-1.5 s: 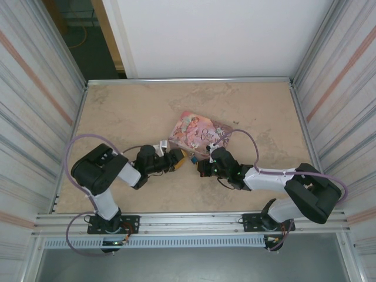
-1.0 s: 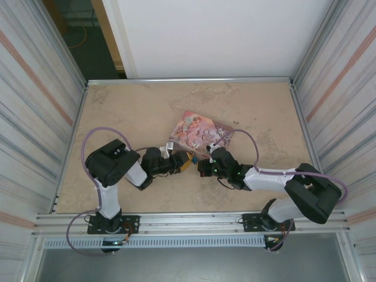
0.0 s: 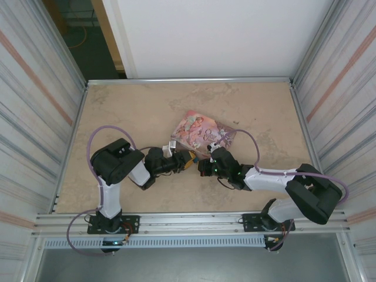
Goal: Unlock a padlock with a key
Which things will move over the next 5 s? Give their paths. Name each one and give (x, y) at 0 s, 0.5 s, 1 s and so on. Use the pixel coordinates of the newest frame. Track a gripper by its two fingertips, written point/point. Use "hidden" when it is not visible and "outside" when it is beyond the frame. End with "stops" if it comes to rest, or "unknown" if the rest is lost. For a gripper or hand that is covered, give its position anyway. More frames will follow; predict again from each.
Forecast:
pink illustrated tin box: (204, 134) (203, 136) (201, 137) (200, 139) stops
robot's left gripper: (195, 158)/(196, 156) (195, 156)/(196, 155) (191, 157)/(192, 157) (189, 158)/(190, 158) stops
robot's right gripper: (198, 162)/(198, 162) (200, 161)/(202, 161) (204, 157)/(213, 155) (198, 173)/(208, 159) (196, 175)/(201, 163) (193, 171)/(196, 164) (192, 169)/(195, 163) stops

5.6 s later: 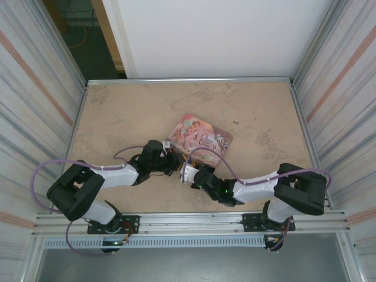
pink illustrated tin box: (199, 141) (199, 141) (199, 141) (199, 139) (200, 139) (202, 139) (204, 140) (207, 140) stops
small blue padlock: (190, 162) (189, 162) (189, 161) (190, 160) (193, 161) (197, 163) (200, 164) (204, 166) (205, 165) (207, 164) (202, 165)
small silver key: hidden hidden hidden hidden hidden hidden hidden (207, 171) (208, 170) hidden (197, 169)
robot's left gripper: (188, 160)/(188, 159) (187, 160)/(187, 159) (186, 159)/(187, 159) (186, 158)/(187, 158) (190, 161)/(190, 161) (197, 169)/(200, 165) (182, 163)/(190, 156) (162, 151)/(176, 146) (164, 147)/(177, 141) (176, 139)/(187, 135) (177, 146)/(189, 143)
robot's right gripper: (191, 166)/(193, 162) (191, 166)/(192, 164) (191, 165)/(191, 164) (191, 163)/(191, 163) (194, 166)/(194, 166) (199, 170)/(200, 170) (202, 170)/(202, 170) (206, 172)/(206, 172) (206, 171)/(206, 171) (207, 171)/(208, 171) (213, 168)/(220, 168)

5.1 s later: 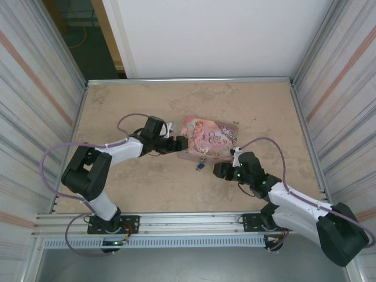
pink illustrated tin box: (208, 140) (198, 144) (191, 146) stops
robot's left gripper: (177, 148)/(189, 145) (172, 159)/(184, 156) (165, 164)/(178, 160) (159, 152)/(172, 150) (164, 147)/(174, 146) (175, 144)/(182, 143) (185, 147)/(190, 146) (183, 153)/(188, 152) stops
robot's right gripper: (214, 165)/(221, 166) (213, 155)/(223, 155) (212, 148)/(222, 147) (220, 149)/(234, 148) (222, 151)/(235, 152) (216, 154)/(229, 155) (206, 159)/(219, 159) (195, 162)/(208, 161) (191, 164)/(204, 161) (192, 160)/(204, 156) (192, 163)/(203, 159)

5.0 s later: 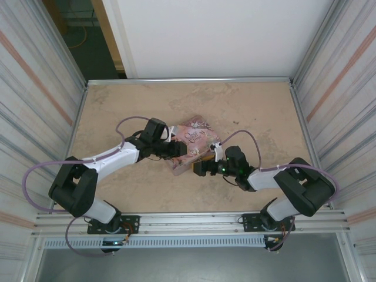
small silver key: hidden hidden hidden hidden hidden (202, 175) (202, 174) (201, 173) (198, 170) (198, 168) (198, 166)
robot's right gripper: (192, 163)/(203, 159) (190, 165)/(200, 161) (190, 165)/(198, 161) (192, 164)/(199, 160) (195, 164)/(200, 162) (198, 165)/(200, 163) (200, 164)/(201, 164) (202, 163)/(202, 163) (201, 159)/(201, 159) (202, 157)/(202, 157) (203, 154)/(203, 154)

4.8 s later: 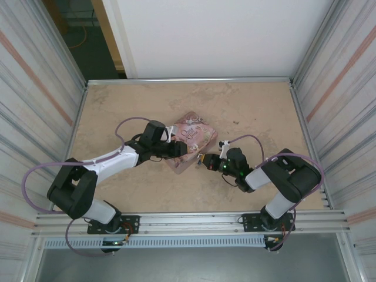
pink illustrated tin box: (187, 142) (186, 142) (184, 141) (182, 142) (179, 143) stops
small blue padlock: (200, 160) (200, 158) (200, 155) (203, 148) (210, 145) (220, 147) (225, 150) (228, 153) (228, 159) (226, 169) (221, 177)
small silver key: (197, 167) (198, 164) (198, 160) (200, 154) (207, 151) (218, 153) (223, 156) (227, 160) (227, 166) (226, 176) (221, 183)
robot's left gripper: (184, 152)/(189, 151) (184, 152)/(189, 151) (185, 152)/(190, 151) (184, 152)/(189, 151) (180, 154)/(186, 152) (171, 147)/(178, 144) (149, 139)/(157, 136) (132, 134)/(148, 136) (135, 141)/(152, 152) (137, 144)/(154, 155) (132, 146)/(151, 155)
robot's right gripper: (202, 155)/(202, 155) (203, 153)/(203, 153) (203, 149)/(203, 149) (205, 142)/(205, 142) (214, 138)/(214, 138) (226, 144)/(226, 144) (230, 147)/(230, 147) (232, 148)/(232, 148) (230, 153)/(230, 153) (228, 165)/(228, 165) (220, 173)/(221, 173)

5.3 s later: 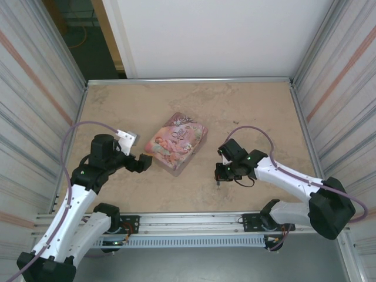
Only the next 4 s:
robot's right gripper: (217, 175)/(217, 175) (215, 177)/(215, 177) (212, 177)/(212, 177) (209, 177)/(209, 177) (208, 177)/(209, 177) (207, 177)/(211, 177) (211, 165)/(217, 166) (221, 149)/(234, 151) (234, 140)/(253, 144)

